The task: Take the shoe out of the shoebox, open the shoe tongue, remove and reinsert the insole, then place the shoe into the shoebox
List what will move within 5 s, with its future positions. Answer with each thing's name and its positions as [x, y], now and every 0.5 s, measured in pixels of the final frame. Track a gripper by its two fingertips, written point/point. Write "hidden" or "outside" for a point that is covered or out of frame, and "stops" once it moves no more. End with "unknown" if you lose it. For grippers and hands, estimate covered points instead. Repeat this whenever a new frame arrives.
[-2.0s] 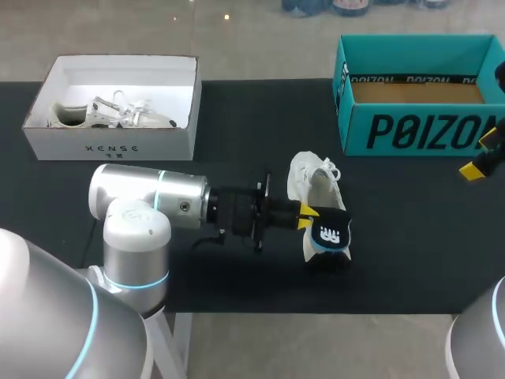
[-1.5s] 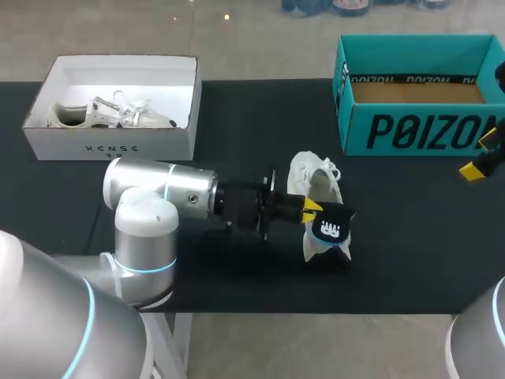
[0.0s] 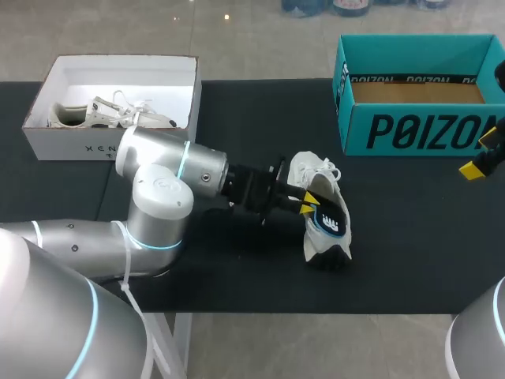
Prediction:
black insole with blue edge: [328, 213] [329, 208] [330, 209] [330, 208] [328, 205] [326, 203] stops
robot's left gripper: [318, 206]/[317, 208] [318, 199]/[316, 204] [321, 204]/[318, 215] [325, 210]/[324, 212] [322, 202]/[322, 203] [325, 199]/[320, 208] [331, 186]/[317, 221] [327, 205]/[322, 217] [324, 206]/[323, 208] [320, 203]/[320, 204] [323, 190]/[313, 214]

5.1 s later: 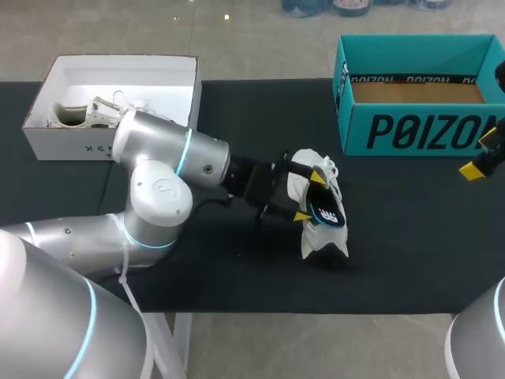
robot's left gripper: [323, 186]/[311, 215] [328, 203]/[323, 215] [323, 204]/[322, 205] [328, 201]/[324, 209] [328, 198]/[320, 215] [327, 211]/[326, 213] [328, 210]/[327, 212] [330, 208]/[322, 220] [320, 177]/[300, 212] [321, 180]/[289, 207] [324, 179]/[288, 202]

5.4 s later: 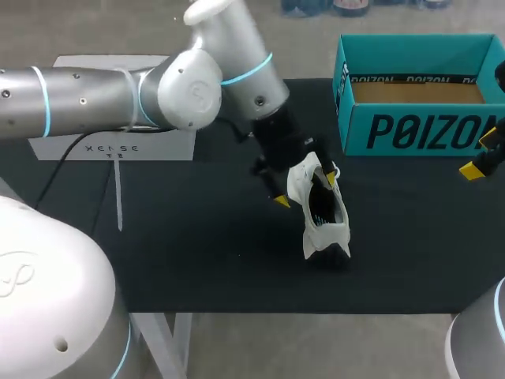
robot's left gripper: [329, 187]/[290, 204] [338, 197]/[309, 205] [329, 221]/[328, 221] [332, 234]/[332, 234] [334, 223]/[334, 223] [330, 236]/[330, 236] [332, 231]/[332, 231] [323, 209]/[323, 209] [319, 206]/[319, 206] [319, 206]/[310, 208] [333, 197]/[299, 208]

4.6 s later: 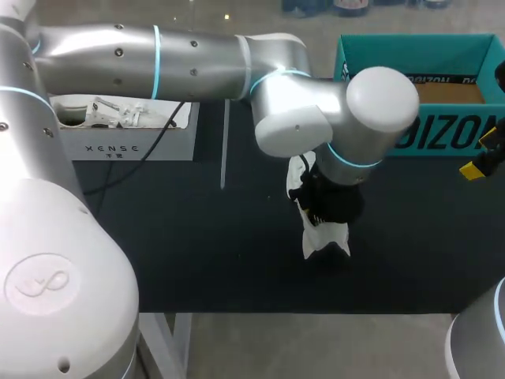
robot's left gripper: [321, 204]/[307, 208] [334, 196]/[299, 207] [333, 187]/[296, 199] [333, 167]/[296, 181] [316, 151]/[298, 156] [315, 167]/[315, 167] [315, 185]/[315, 185] [305, 206]/[305, 206] [316, 212]/[316, 212] [313, 211]/[304, 221] [320, 204]/[297, 228]

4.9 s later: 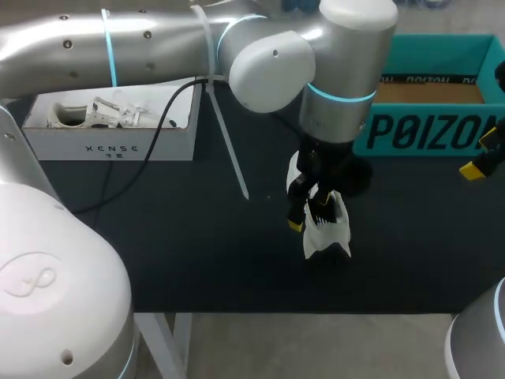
white sneaker with black heel: [320, 209] [320, 209] [320, 209] [320, 209] [320, 209] [320, 209] [320, 209] [320, 209] [317, 208] [313, 205] [307, 198]
black insole with blue edge: [320, 202] [320, 202] [320, 202] [320, 202] [320, 202] [320, 202] [320, 202] [320, 202] [318, 202] [313, 203] [308, 196]
robot's left gripper: [319, 204]/[297, 228] [314, 208]/[302, 237] [323, 215]/[320, 249] [323, 223]/[321, 257] [326, 224]/[323, 258] [328, 224]/[327, 257] [328, 224]/[327, 257] [330, 230]/[329, 246] [330, 228]/[330, 250] [331, 236]/[331, 242] [326, 240]/[326, 243]

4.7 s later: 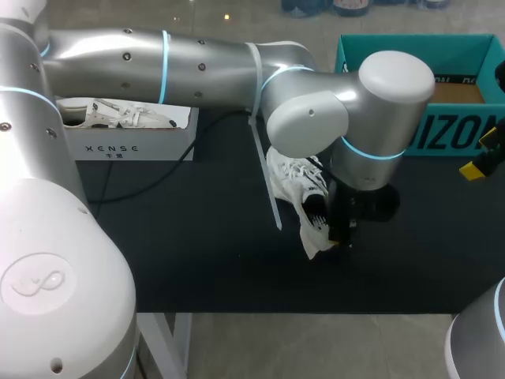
white sneaker with black heel: [311, 205] [305, 194] [293, 183] [257, 171] [250, 168] [251, 167] [231, 144] [207, 115] [183, 92] [160, 79] [141, 66]
black insole with blue edge: [312, 203] [306, 192] [293, 180] [257, 170] [250, 166] [251, 166] hidden hidden hidden hidden [130, 72]
robot's left gripper: [332, 239]/[332, 242] [315, 236]/[314, 238] [290, 212]/[288, 215] [251, 204]/[249, 207] [243, 202]/[242, 204] [243, 202]/[242, 204] [242, 200]/[241, 203] [202, 157]/[200, 159] [133, 104]/[130, 106] [84, 75]/[80, 76] [83, 76]/[79, 77]

